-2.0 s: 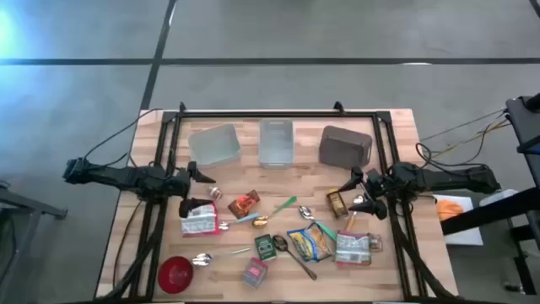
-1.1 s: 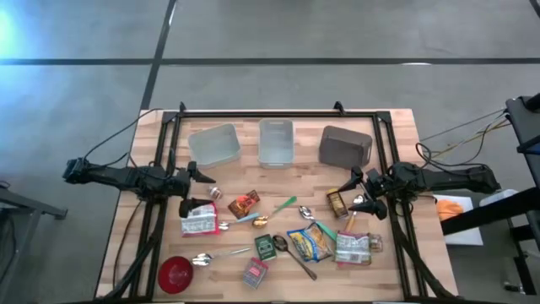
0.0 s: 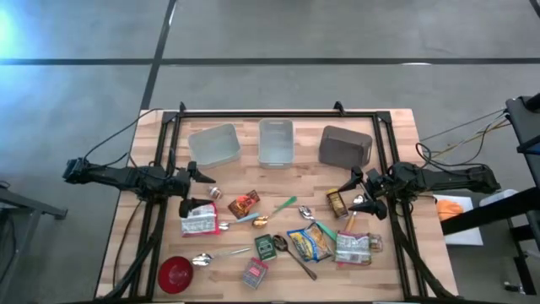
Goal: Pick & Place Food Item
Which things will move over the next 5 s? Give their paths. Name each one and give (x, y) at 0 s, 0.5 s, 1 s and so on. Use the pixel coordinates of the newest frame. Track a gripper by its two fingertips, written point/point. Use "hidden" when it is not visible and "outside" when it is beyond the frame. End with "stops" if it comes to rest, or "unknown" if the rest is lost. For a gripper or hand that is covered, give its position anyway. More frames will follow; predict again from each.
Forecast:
spice jar with yellow lid: (337, 203) (337, 203) (337, 203) (337, 203) (337, 203) (337, 203) (337, 203) (337, 203) hidden hidden (307, 186)
robot's left gripper: (216, 183)/(213, 203) (216, 183)/(213, 203) (216, 182)/(214, 202) (210, 173)/(209, 186) (206, 161)/(202, 169) (204, 156)/(198, 165) (207, 157)/(203, 167) (207, 157)/(203, 166) (207, 157)/(203, 166) (213, 163)/(210, 164) (235, 166)/(240, 168)
robot's right gripper: (347, 209)/(337, 192) (349, 207)/(338, 190) (345, 188)/(342, 173) (337, 190)/(342, 187) (336, 193)/(342, 191) (332, 197)/(344, 193) (331, 206)/(346, 197) (329, 211)/(343, 200) (332, 210)/(339, 204) (321, 208)/(326, 201) (296, 194)/(300, 185)

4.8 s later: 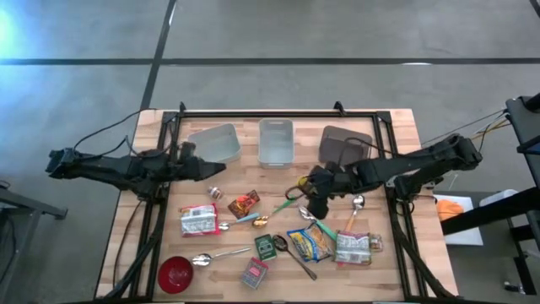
spice jar with yellow lid: (311, 186) (300, 186) (288, 187) (280, 184) (279, 179) (276, 176) (272, 158) (267, 144) (267, 144) hidden hidden
robot's left gripper: (227, 168)/(227, 167) (249, 169)/(256, 175) (266, 180)/(271, 185) (274, 182)/(280, 187) (276, 180)/(279, 183) (273, 177)/(276, 180) (262, 158)/(267, 160) (254, 134)/(260, 140) (260, 138)/(266, 146) (261, 142)/(267, 151) (262, 146)/(267, 155)
robot's right gripper: (305, 197)/(310, 188) (286, 194)/(288, 184) (284, 196)/(285, 185) (281, 194)/(282, 183) (280, 192)/(281, 181) (279, 197)/(283, 177) (295, 181)/(302, 162) (311, 167)/(318, 153) (321, 168)/(327, 158) stops

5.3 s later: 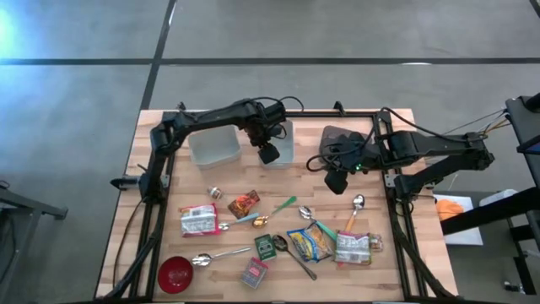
robot's left gripper: (262, 147)/(267, 155) (259, 153)/(264, 162) (258, 152)/(266, 165) (258, 151)/(266, 165) (255, 144)/(263, 158) (220, 165)/(227, 180) (188, 192)/(202, 200) (202, 200)/(211, 208) (209, 202)/(216, 211) (208, 205)/(213, 213) (209, 216)/(209, 216)

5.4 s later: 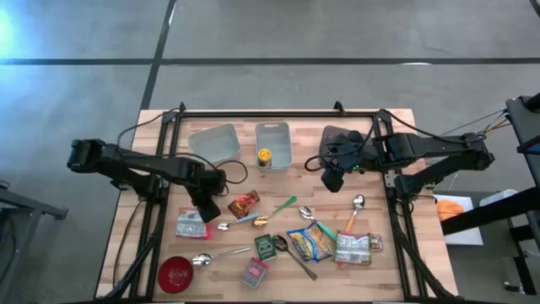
pink and white noodle packet: (194, 223) (205, 207) (215, 176) (222, 142) (227, 138) stops
robot's left gripper: (209, 213)/(209, 213) (216, 200)/(216, 200) (222, 158)/(222, 158) (224, 127)/(224, 127) (232, 124)/(232, 124) (235, 127)/(235, 127) (234, 127)/(234, 127) (235, 125)/(235, 125) (234, 123)/(236, 126) (234, 117)/(239, 121) (215, 136)/(216, 137)

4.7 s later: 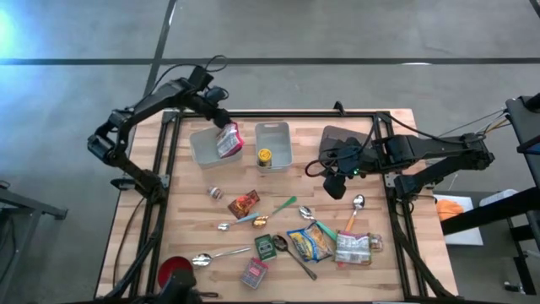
robot's left gripper: (226, 121)/(231, 124) (216, 143)/(216, 143) (214, 151)/(214, 151) (218, 153)/(218, 153) (222, 152)/(222, 152) (230, 153)/(230, 153) (226, 155)/(226, 155) (221, 149)/(221, 149) (218, 168)/(221, 172) (219, 180)/(224, 187) (220, 179)/(225, 187)
robot's right gripper: (320, 174)/(325, 166) (320, 174)/(325, 166) (320, 175)/(325, 167) (320, 176)/(325, 168) (320, 177)/(325, 169) (321, 181)/(325, 173) (321, 181)/(325, 172) (321, 181)/(325, 172) (327, 187)/(333, 180) (351, 200)/(360, 197) (348, 210)/(357, 210)

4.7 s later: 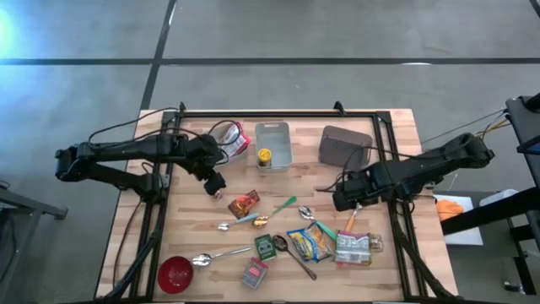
spoon with wooden handle: (354, 215) (354, 215) (354, 215) (354, 215) hidden (351, 149) (349, 147) (348, 148) (347, 153) (346, 157) (344, 160)
robot's left gripper: (220, 179)/(225, 187) (220, 179)/(225, 187) (221, 179)/(226, 186) (222, 177)/(227, 185) (224, 175)/(229, 182) (228, 172)/(233, 179) (229, 169)/(234, 176) stops
robot's right gripper: (351, 206)/(360, 205) (351, 212)/(361, 212) (351, 211)/(360, 212) (350, 210)/(350, 210) (341, 189)/(341, 189) (343, 144)/(343, 144) (339, 138)/(339, 138) (337, 146)/(337, 146) (337, 147)/(337, 147) (339, 154)/(339, 154) (337, 158)/(337, 158)

